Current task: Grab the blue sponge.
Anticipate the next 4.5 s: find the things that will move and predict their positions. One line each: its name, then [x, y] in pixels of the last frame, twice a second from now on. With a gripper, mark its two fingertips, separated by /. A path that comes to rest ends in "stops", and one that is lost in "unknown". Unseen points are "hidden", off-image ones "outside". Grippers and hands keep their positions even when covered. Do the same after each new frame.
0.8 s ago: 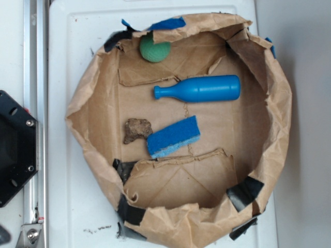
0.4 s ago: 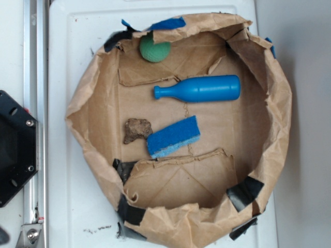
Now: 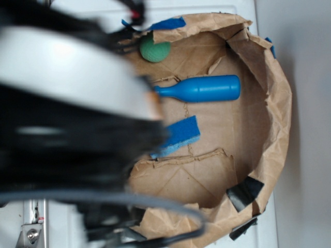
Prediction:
blue sponge: [173, 137] [173, 137] [173, 137] [173, 137] [173, 137] [173, 137] [173, 137] [172, 138] [169, 141] [167, 143]
blue plastic bottle: [200, 89] hidden hidden [200, 89] [200, 89] [200, 89] [200, 89] [201, 89] [204, 89] [207, 89]
robot's right gripper: [93, 113]/[99, 198] [192, 109]/[203, 185] [190, 112]/[199, 183] [178, 98]/[187, 157] [167, 101]/[179, 150] [168, 120]/[181, 166] [176, 122]/[192, 166] [183, 123]/[197, 166] [184, 127]/[195, 158] [183, 130]/[191, 163]

